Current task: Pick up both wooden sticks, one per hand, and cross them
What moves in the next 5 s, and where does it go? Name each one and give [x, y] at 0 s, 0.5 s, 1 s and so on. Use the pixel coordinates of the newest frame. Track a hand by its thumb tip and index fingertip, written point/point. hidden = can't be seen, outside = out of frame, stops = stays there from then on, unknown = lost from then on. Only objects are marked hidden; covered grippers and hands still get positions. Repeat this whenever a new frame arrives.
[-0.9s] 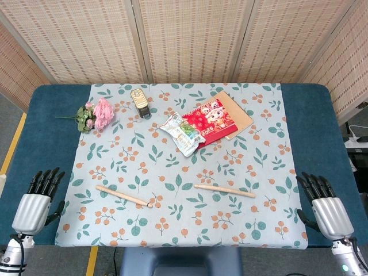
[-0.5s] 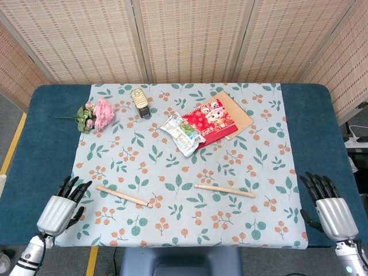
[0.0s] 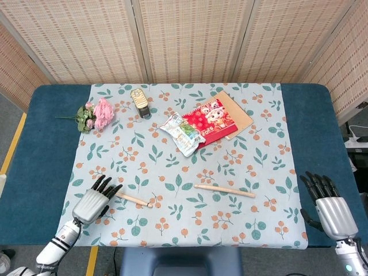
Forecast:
wooden stick: [124, 196] [124, 196] [124, 197] [125, 194] [124, 191] [122, 185] [121, 184] [119, 184] [118, 184] [117, 183] [115, 181]
left robot hand: [108, 207]/[122, 185] [107, 200]/[118, 186] [108, 198]/[117, 190] [109, 199]/[117, 190] [107, 197]/[114, 188] [106, 193]/[111, 181] [105, 192]/[111, 180] [103, 191]/[109, 180] [102, 191]/[108, 180] [101, 191]/[107, 179] [100, 188]/[106, 177]
right robot hand: [301, 209]/[300, 176] [301, 209]/[300, 176] [301, 210]/[300, 177] [301, 210]/[300, 177] [300, 211]/[298, 178] [274, 204]/[268, 176] [249, 199]/[242, 180] [238, 196]/[233, 183] stops

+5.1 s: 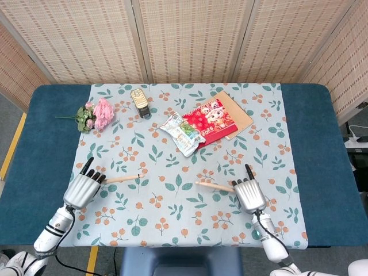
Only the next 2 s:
wooden stick: [115, 180] [121, 168] [148, 162] [160, 165] [162, 170]
wooden stick: [225, 189] [209, 189] [186, 188] [184, 178] [190, 172]
left robot hand: [99, 187]/[105, 176] [106, 176]/[111, 165] [132, 170]/[136, 159] [144, 175]/[148, 163] [145, 179]/[149, 167]
right robot hand: [237, 194]/[233, 182] [223, 194]/[219, 183] [202, 193]/[198, 182] [199, 184]/[196, 173] [204, 179]/[202, 167]

